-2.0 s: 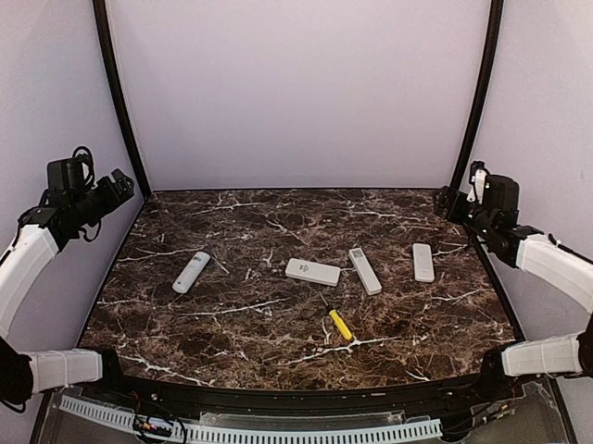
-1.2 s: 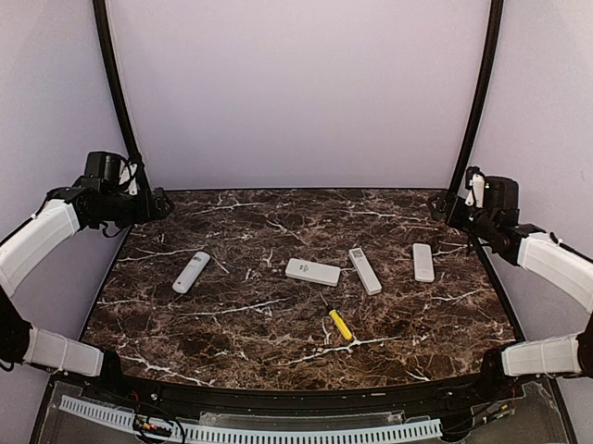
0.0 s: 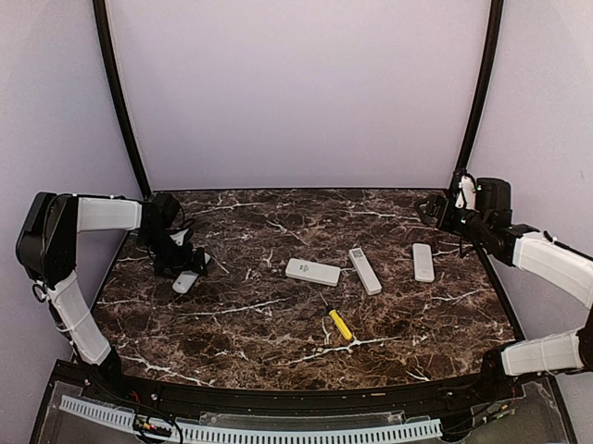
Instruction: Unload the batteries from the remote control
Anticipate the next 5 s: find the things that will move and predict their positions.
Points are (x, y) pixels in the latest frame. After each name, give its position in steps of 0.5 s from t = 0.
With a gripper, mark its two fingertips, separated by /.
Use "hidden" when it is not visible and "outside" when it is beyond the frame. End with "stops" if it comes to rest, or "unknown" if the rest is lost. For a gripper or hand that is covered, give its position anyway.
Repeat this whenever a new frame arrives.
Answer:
white rounded remote control: (191, 272) (192, 273) (194, 273) (196, 274) (196, 274) (204, 278) (229, 293) (251, 309) stops
small white battery cover: (184, 282) (192, 284) (201, 281) (207, 279) (207, 279) (215, 284) (241, 300) (265, 314) (265, 314) (265, 314) hidden
robot's left gripper: (178, 277)/(207, 274) (185, 283)/(213, 277) (207, 290)/(233, 283) (170, 258)/(194, 243) (170, 262)/(197, 251) (183, 264)/(207, 256) (213, 288)/(237, 281) (209, 264)/(233, 254) (174, 243)/(199, 232) stops
robot's right gripper: (415, 205)/(441, 214) (415, 205)/(442, 213) (407, 205)/(434, 211) (372, 208)/(399, 208) (360, 214)/(386, 212) (360, 216)/(387, 212) (349, 212)/(376, 207) (289, 254)/(313, 237) (254, 309)/(271, 286) (254, 317)/(266, 296) (258, 322)/(266, 306)

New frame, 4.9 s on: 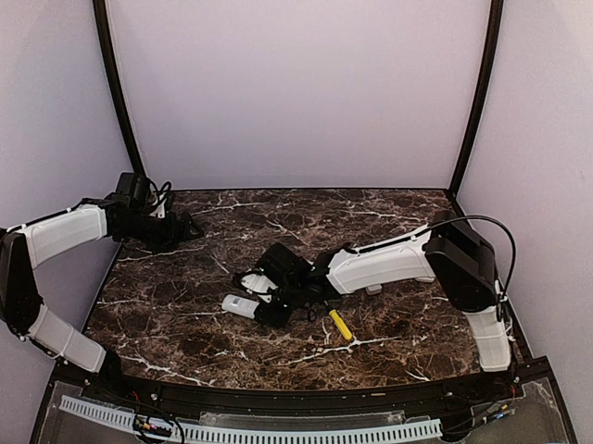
white rounded remote control: (251, 309) (254, 302) (253, 279) (250, 253) (245, 251) (245, 251) (229, 236) (219, 226) (228, 234) (235, 240) (250, 241)
small white battery cover: hidden hidden hidden hidden hidden hidden hidden (235, 234) (245, 242) (252, 249) (266, 250)
robot's left gripper: (179, 245)/(203, 234) (175, 229)/(198, 219) (204, 236)/(222, 226) (228, 243)/(236, 231) (233, 242)/(236, 235) (235, 241)/(236, 238) (210, 224)/(211, 220) (207, 219)/(208, 215) (215, 226)/(216, 223) (224, 233)/(226, 231) (240, 233)/(243, 230)
robot's right gripper: (257, 321)/(266, 305) (258, 318)/(266, 305) (255, 276)/(265, 263) (256, 268)/(267, 253) (252, 266)/(262, 251) (252, 266)/(262, 251) (281, 253)/(309, 232) (322, 313)/(347, 303) (324, 314)/(345, 307) (289, 264)/(306, 266) (274, 249)/(286, 255)

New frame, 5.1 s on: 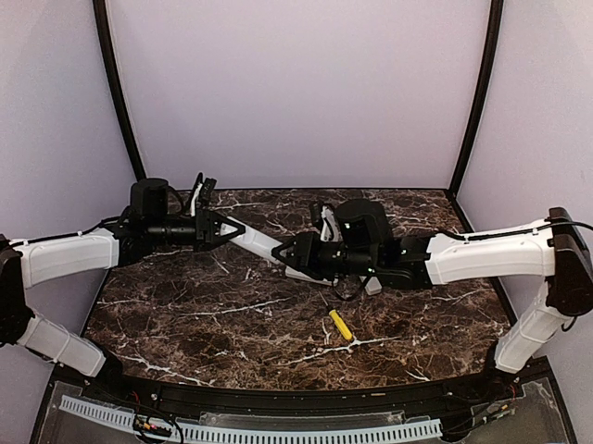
robot's left gripper: (241, 233)/(244, 230) (245, 235)/(247, 232) (247, 236)/(249, 234) (247, 236)/(249, 233) (248, 236)/(250, 234) (249, 239)/(252, 237) stops

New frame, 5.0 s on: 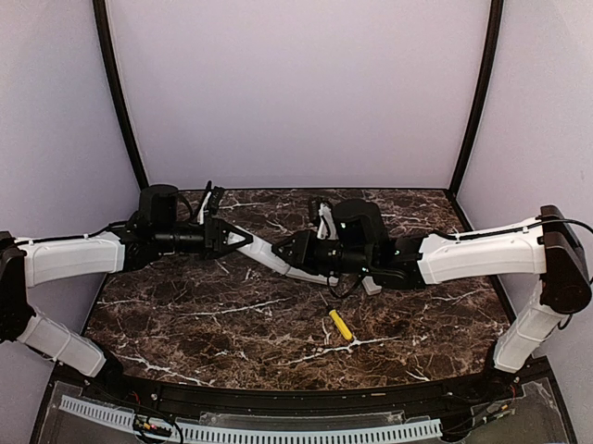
white rounded remote control: (259, 251) (257, 252) (240, 251) (240, 269) (260, 285) (276, 303) (281, 320) (279, 323) stops
small white battery cover: (275, 260) (272, 263) (260, 283) (262, 334) (262, 337) stops
robot's left gripper: (249, 242)/(252, 240) (247, 245)/(250, 243) (243, 254)/(249, 256) (235, 254)/(241, 258) (246, 257)/(249, 257) (278, 289)/(280, 289) (278, 306)/(282, 306) (267, 304)/(280, 308) (250, 270)/(271, 279) (219, 234)/(242, 235) (219, 230)/(241, 231)
robot's right gripper: (274, 248)/(282, 252) (282, 256)/(295, 261) (313, 270)/(333, 275) (308, 270)/(327, 274) (315, 275)/(336, 275) (327, 283)/(347, 283) (326, 288)/(345, 287) (325, 291)/(344, 290) (329, 311)/(349, 308) (332, 323)/(349, 319) (334, 325)/(345, 322)

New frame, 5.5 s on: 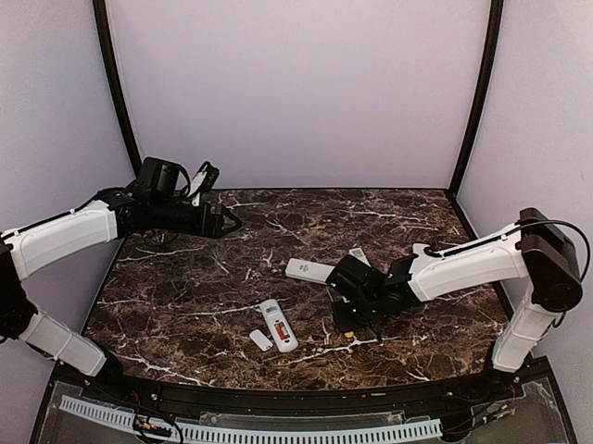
yellow-handled screwdriver: (338, 315) (318, 264) (299, 265) (293, 267) (293, 268) (294, 265) (294, 227) (294, 226) (299, 225) (343, 223) (361, 241)
robot's left gripper: (220, 223)/(241, 225) (257, 239)/(265, 244) (267, 240)/(267, 241) (271, 241)/(270, 241) (271, 243)/(270, 243) (271, 240)/(271, 240) (263, 209)/(263, 209) (261, 208)/(261, 208) (262, 212)/(260, 209) (269, 239)/(281, 240) (290, 283)/(307, 289)
robot's right gripper: (339, 320)/(344, 318) (320, 272)/(323, 271) (304, 275)/(305, 275) (299, 277)/(299, 276) (299, 278)/(299, 278) (300, 266)/(307, 265) (299, 237)/(305, 241) (301, 228)/(302, 230) (301, 229)/(302, 229) (349, 223)/(353, 224) (364, 240)/(367, 241)

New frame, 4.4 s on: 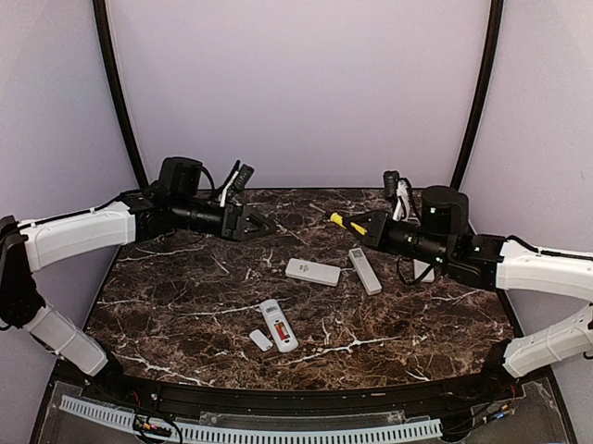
yellow-handled screwdriver: (340, 220) (360, 240) (362, 243) (364, 245) (365, 246) (364, 248) (364, 251) (360, 259) (341, 293) (331, 307) (328, 311)
robot's left gripper: (265, 230)/(276, 230) (290, 278)/(306, 284) (284, 294)/(303, 302) (274, 303)/(292, 312) (257, 314)/(276, 325) (254, 309)/(272, 327) (258, 310)/(273, 331) (261, 313)/(271, 329) (264, 315)/(273, 329) stops
robot's right gripper: (345, 221)/(348, 223) (363, 240)/(366, 241) (365, 240)/(369, 241) (366, 243)/(369, 244) (365, 245)/(369, 246) (364, 247)/(368, 248) (364, 248)/(368, 249) (362, 252)/(366, 253) (343, 292)/(347, 292) (333, 308)/(337, 308) (329, 309)/(333, 309)

